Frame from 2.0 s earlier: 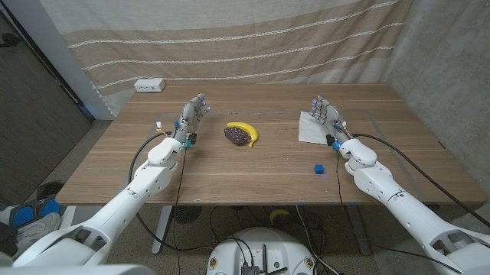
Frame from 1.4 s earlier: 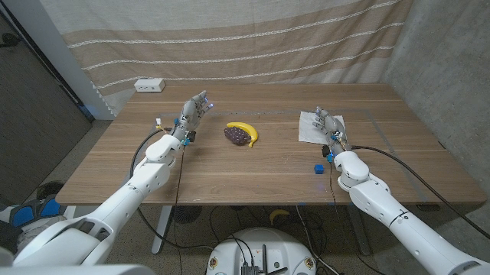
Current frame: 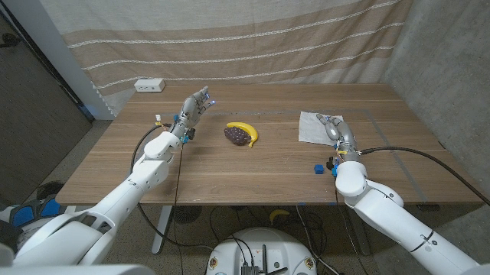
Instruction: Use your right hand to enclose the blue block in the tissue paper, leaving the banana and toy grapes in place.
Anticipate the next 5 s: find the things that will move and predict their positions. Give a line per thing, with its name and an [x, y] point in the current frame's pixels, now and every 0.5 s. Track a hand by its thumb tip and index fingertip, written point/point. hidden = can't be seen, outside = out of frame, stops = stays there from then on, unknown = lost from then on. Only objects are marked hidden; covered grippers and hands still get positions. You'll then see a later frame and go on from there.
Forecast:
right robot hand: [318, 115]/[328, 117] [317, 122]/[330, 122] [319, 128]/[332, 127] [319, 135]/[333, 133] [320, 143]/[333, 138] [320, 150]/[332, 144] [318, 156]/[330, 150] [316, 160]/[328, 154] [314, 163]/[325, 157] [312, 166]/[323, 160] [312, 168]/[322, 163]

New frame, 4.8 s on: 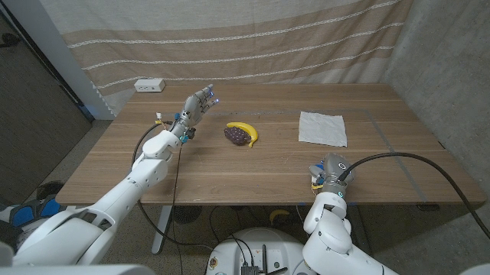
blue block: [318, 169] [319, 168] [319, 167] [318, 167] [318, 162] [319, 155] [321, 147] [323, 140] [324, 132] [324, 127] [324, 123]
right robot hand: [312, 167]/[322, 162] [313, 169]/[323, 164] [313, 169]/[323, 164] [313, 169]/[323, 164] [313, 164]/[323, 160] [315, 157]/[324, 152] [317, 150]/[326, 145] [319, 141]/[329, 137] [320, 134]/[330, 129] [321, 128]/[331, 124] [321, 124]/[330, 119]

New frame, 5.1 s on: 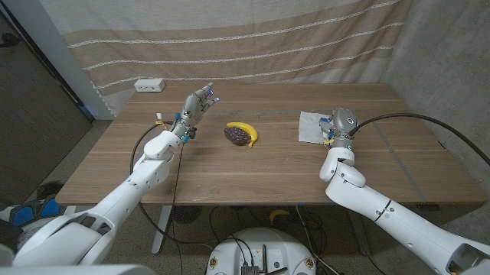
right robot hand: [321, 123]/[330, 118] [321, 121]/[330, 117] [322, 121]/[332, 117] [322, 122]/[331, 119] [322, 123]/[331, 121] [322, 123]/[331, 121] [323, 124]/[332, 121] [328, 123]/[336, 119] [332, 124]/[341, 119] [334, 124]/[344, 120] [335, 125]/[345, 121]

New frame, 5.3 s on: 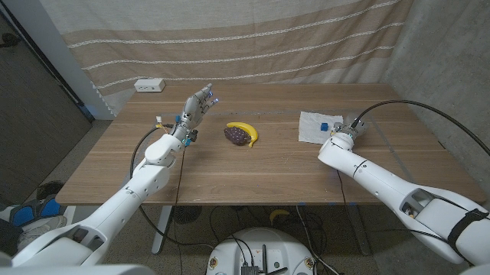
white tissue paper: [322, 128] [322, 128] [323, 128] [321, 128] [316, 128] [315, 126] [312, 126] [309, 125] [307, 125] [304, 125] [302, 126]
right robot hand: [335, 126]/[345, 122] [336, 127]/[345, 123] [336, 127]/[345, 123] [335, 126]/[343, 121] [330, 121]/[337, 115] [325, 115]/[332, 108] [320, 112]/[325, 105] [313, 111]/[319, 102] [306, 111]/[311, 102] [300, 112]/[305, 104] [294, 112]/[305, 108]

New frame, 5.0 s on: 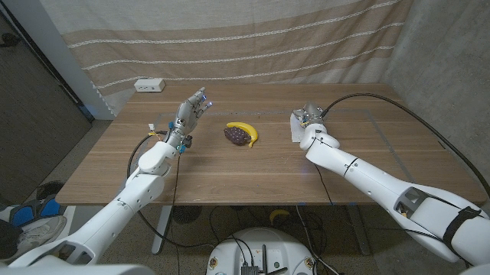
right robot hand: [294, 112]/[305, 108] [296, 112]/[306, 108] [297, 113]/[306, 108] [297, 117]/[307, 112] [296, 122]/[307, 116] [294, 127]/[306, 121] [293, 131]/[305, 125] [293, 135]/[304, 128] [293, 139]/[303, 130] stops

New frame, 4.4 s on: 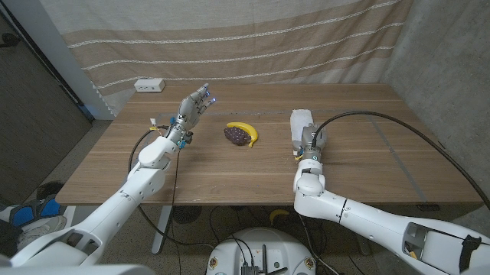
white tissue paper: [302, 126] [301, 126] [300, 125] [298, 125] [295, 125] [292, 123] [289, 121] [286, 118] hidden hidden hidden
left robot hand: [214, 99]/[207, 84] [213, 100]/[206, 84] [213, 100]/[205, 85] [211, 101]/[204, 85] [210, 101]/[202, 85] [209, 101]/[201, 86] [207, 103]/[199, 87] [205, 104]/[198, 89] [208, 103]/[200, 87] [211, 102]/[203, 85] [211, 101]/[204, 85]
right robot hand: [294, 142]/[304, 131] [294, 141]/[302, 130] [293, 139]/[299, 128] [292, 138]/[296, 126] [290, 136]/[292, 123] [287, 133]/[285, 120] [282, 126]/[281, 114] [276, 118]/[277, 107] [275, 116]/[275, 103] [273, 114]/[272, 99] [271, 113]/[270, 98]

